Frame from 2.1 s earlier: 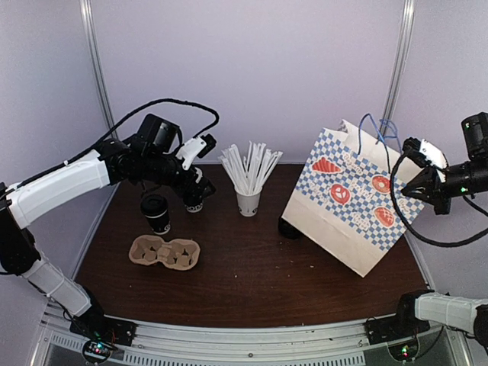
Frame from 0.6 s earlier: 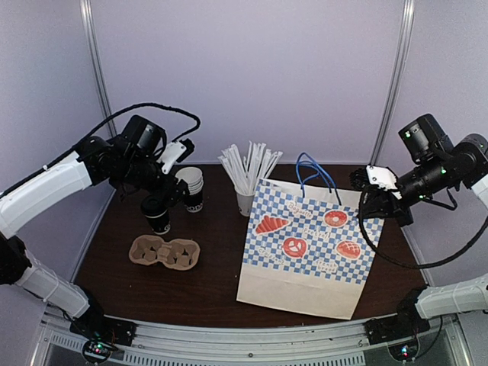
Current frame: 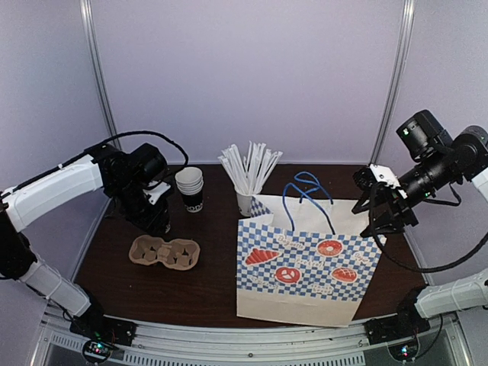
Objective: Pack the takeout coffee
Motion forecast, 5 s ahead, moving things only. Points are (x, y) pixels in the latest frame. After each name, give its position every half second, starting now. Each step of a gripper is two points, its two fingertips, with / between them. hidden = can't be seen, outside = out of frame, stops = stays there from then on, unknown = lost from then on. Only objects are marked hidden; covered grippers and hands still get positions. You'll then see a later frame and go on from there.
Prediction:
blue checkered paper bag: (307, 261) (310, 271) stops
brown cardboard cup carrier: (164, 252) (164, 252) (164, 252) (168, 254) (185, 255) stops
robot's left gripper: (145, 224)/(163, 235) (148, 250)/(167, 259) (175, 256)/(183, 260) (192, 251)/(196, 254) (203, 233)/(209, 237) (184, 232)/(194, 245) (178, 246)/(186, 261) (180, 244)/(186, 255) (182, 247)/(188, 256) stops
robot's right gripper: (362, 235)/(354, 213) (374, 217)/(365, 192) (372, 205)/(366, 184) (367, 203)/(363, 183) (369, 202)/(366, 183) (363, 201)/(360, 184) stops

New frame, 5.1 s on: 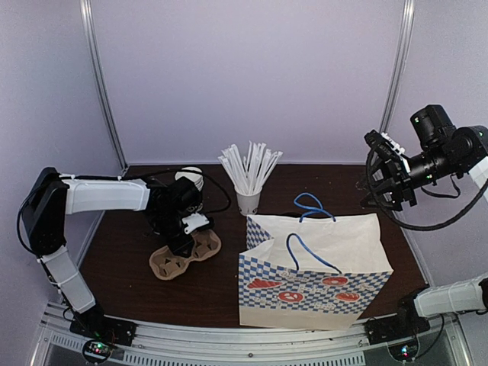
blue checkered paper bag: (310, 271) (310, 271) (307, 268) (299, 258) (287, 242) (289, 239) (291, 239) stops
brown cardboard cup carrier: (185, 255) (182, 209) (177, 169) (174, 151) (169, 143) (200, 144) (257, 141) (305, 155) (314, 173) (305, 166) (309, 160)
robot's left gripper: (184, 250)/(188, 256) (180, 205)/(184, 211) (176, 156)/(179, 162) (172, 138)/(175, 144) (160, 140)/(162, 147) (182, 138)/(183, 144) (260, 136)/(261, 141) (305, 157)/(307, 163) (315, 189)/(316, 197) (292, 148)/(294, 159) (308, 163)/(309, 173)
robot's right gripper: (361, 203)/(357, 187) (351, 199)/(345, 181) (332, 224)/(324, 206) (298, 212)/(298, 212) (265, 191)/(265, 191) (299, 158)/(298, 150) (350, 170)/(348, 161) (354, 161)/(356, 154) (359, 150)/(366, 146) (358, 153)/(365, 150) (357, 156)/(364, 152)

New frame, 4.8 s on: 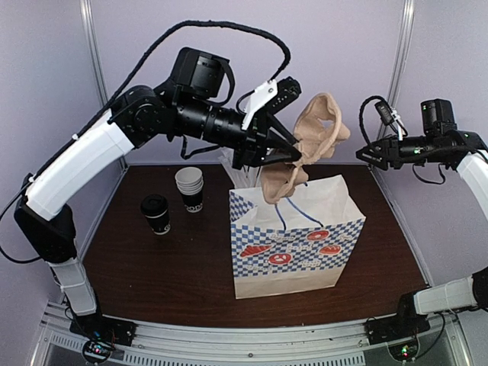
blue checkered paper bag: (292, 238) (294, 239) (292, 239) (293, 239) (292, 240) (289, 242) (283, 242) (279, 242) stops
brown cardboard cup carrier: (303, 149) (319, 183) (312, 188) (303, 178) (296, 172) (293, 182) (288, 207) (282, 224) (281, 236) (280, 249) hidden
robot's left gripper: (298, 146)/(299, 157) (317, 182)/(318, 191) (310, 188)/(311, 197) (298, 174)/(300, 183) (294, 170)/(297, 177) (291, 182)/(293, 189) (286, 211)/(287, 218) (278, 219)/(280, 226) (273, 231)/(277, 236) (272, 247)/(275, 252) (269, 256)/(275, 264)
robot's right gripper: (357, 154)/(364, 151) (357, 158)/(363, 154) (356, 160)/(361, 156) (373, 197)/(363, 178) (318, 239)/(310, 218) (331, 267)/(309, 238) (358, 198)/(346, 162) (362, 181)/(363, 154) (349, 176)/(354, 154) (346, 178)/(353, 160) (343, 179)/(349, 161)

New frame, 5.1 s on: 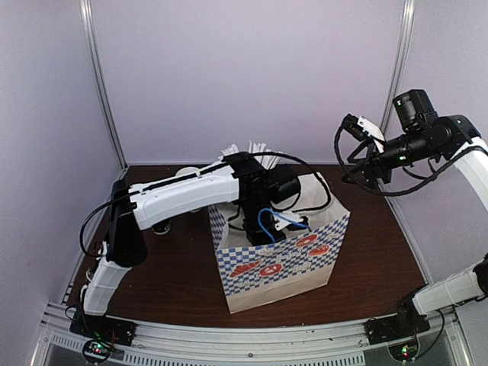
blue checkered paper bag: (278, 242) (278, 242) (278, 242) (278, 242) (280, 243) (295, 257) (301, 291) (297, 277) (292, 245) stops
brown cardboard cup carrier: hidden hidden hidden hidden hidden (289, 271) (289, 287) hidden hidden hidden hidden
robot's left gripper: (268, 256)/(275, 265) (274, 242)/(283, 255) (266, 172)/(276, 192) (250, 182)/(261, 200) (263, 197)/(265, 201) (286, 223)/(287, 224) (287, 266)/(286, 268) (286, 245)/(286, 247) (278, 186)/(282, 208) (201, 123)/(219, 150) (135, 178)/(156, 189)
robot's right gripper: (343, 179)/(349, 161) (342, 180)/(348, 162) (340, 182)/(344, 164) (336, 185)/(334, 167) (337, 200)/(331, 180) (358, 182)/(358, 167) (359, 185)/(359, 173) (357, 182)/(356, 172) (355, 181)/(355, 171) (357, 183)/(356, 173) (357, 191)/(356, 180)

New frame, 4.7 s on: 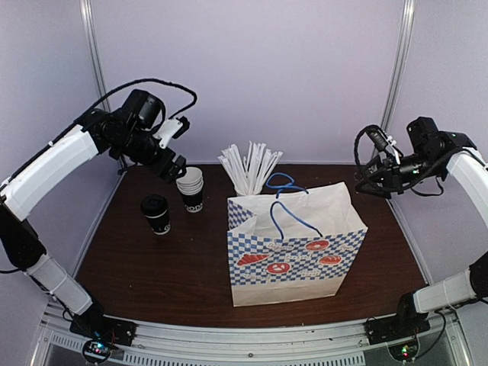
blue checkered paper bag: (292, 245) (292, 245) (292, 245) (292, 245) (292, 245) (292, 245) (292, 245) (292, 245) (292, 245) (293, 244) (301, 235)
black lidded coffee cup: (156, 214) (156, 214) (156, 214) (157, 214) (159, 213) (166, 202) (177, 183) (182, 166) (184, 162) (189, 155) (190, 154)
robot's left gripper: (162, 157)/(185, 174) (136, 188)/(156, 199) (138, 197)/(159, 209) (146, 197)/(163, 206) (148, 199)/(165, 207) (151, 197)/(167, 204) (162, 158)/(178, 167) (161, 151)/(176, 161) (160, 148)/(174, 157) (164, 140)/(177, 150) (165, 140)/(177, 150)
robot's right gripper: (356, 188)/(355, 177) (357, 195)/(356, 183) (357, 195)/(356, 183) (357, 195)/(355, 184) (357, 195)/(355, 183) (356, 195)/(355, 184) (351, 190)/(347, 172) (308, 199)/(304, 183) (295, 195)/(294, 188) (297, 197)/(297, 197) (302, 180)/(302, 180)

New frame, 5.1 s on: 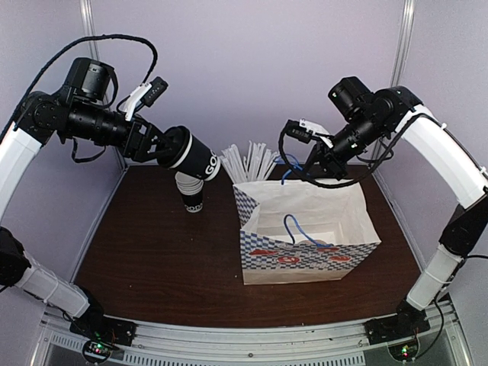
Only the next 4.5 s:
blue checkered paper bag: (303, 233) (306, 240) (302, 257) (302, 237) (303, 227) (309, 231) (312, 238) (307, 255) stops
brown cardboard cup carrier: (295, 255) (297, 258) (301, 273) hidden hidden hidden (306, 252) (306, 259) stops
black lidded coffee cup: (190, 154) (191, 153) (199, 147) (202, 153) (204, 160) (204, 158) (205, 156) (211, 156) (214, 157) (237, 198)
robot's left gripper: (165, 140)/(177, 150) (165, 139)/(176, 148) (171, 134)/(181, 144) (175, 138)/(184, 150) (177, 145)/(186, 157) (177, 144)/(185, 156) (178, 139)/(186, 151) (185, 141)/(192, 152) (186, 138)/(194, 150) (210, 162)/(207, 186)
robot's right gripper: (302, 178)/(302, 178) (306, 189)/(306, 189) (310, 219)/(310, 219) (308, 179)/(308, 179) (310, 168)/(310, 168) (311, 163)/(311, 163) (317, 201)/(317, 201) (315, 228)/(315, 228) (308, 240)/(308, 240) (309, 221)/(309, 221)

